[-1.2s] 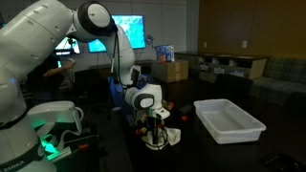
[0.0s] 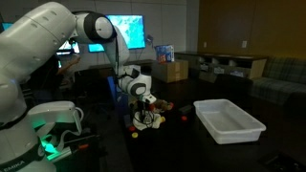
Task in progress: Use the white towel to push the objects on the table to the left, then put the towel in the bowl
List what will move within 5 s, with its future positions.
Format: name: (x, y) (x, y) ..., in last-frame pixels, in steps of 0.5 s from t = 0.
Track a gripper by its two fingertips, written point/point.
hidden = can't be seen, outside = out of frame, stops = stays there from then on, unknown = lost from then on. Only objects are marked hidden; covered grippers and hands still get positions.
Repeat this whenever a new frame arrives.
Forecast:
white towel: (147, 120) (150, 117) (159, 108) (169, 111) (180, 132) (157, 153) (137, 159) (128, 147) (127, 137) (130, 128) (129, 117)
yellow bottle cap: (135, 135) (135, 135) (135, 135) (135, 135) (135, 135) (135, 135) hidden hidden hidden hidden (140, 120)
gripper: (142, 120)/(142, 120) (146, 114)/(146, 114) (156, 102)/(156, 102) (167, 101)/(167, 101) (176, 119)/(176, 119) (153, 152)/(153, 152) (127, 155)/(127, 155) (118, 142)/(118, 142) (123, 131)/(123, 131) (126, 122)/(126, 122) (127, 110)/(127, 110)

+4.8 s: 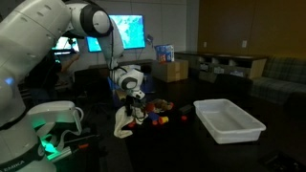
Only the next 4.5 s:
white towel: (128, 120) (132, 112) (142, 103) (165, 89) (198, 89) (215, 96) (229, 103) (232, 117) (230, 124) (230, 124)
gripper: (126, 114)/(126, 114) (131, 105)/(131, 105) (141, 94)/(141, 94) (164, 81)/(164, 81) (197, 78)/(197, 78) (216, 85)/(216, 85) (234, 94)/(234, 94) (237, 108)/(234, 105) (231, 105)/(223, 96) (230, 97)/(219, 86)

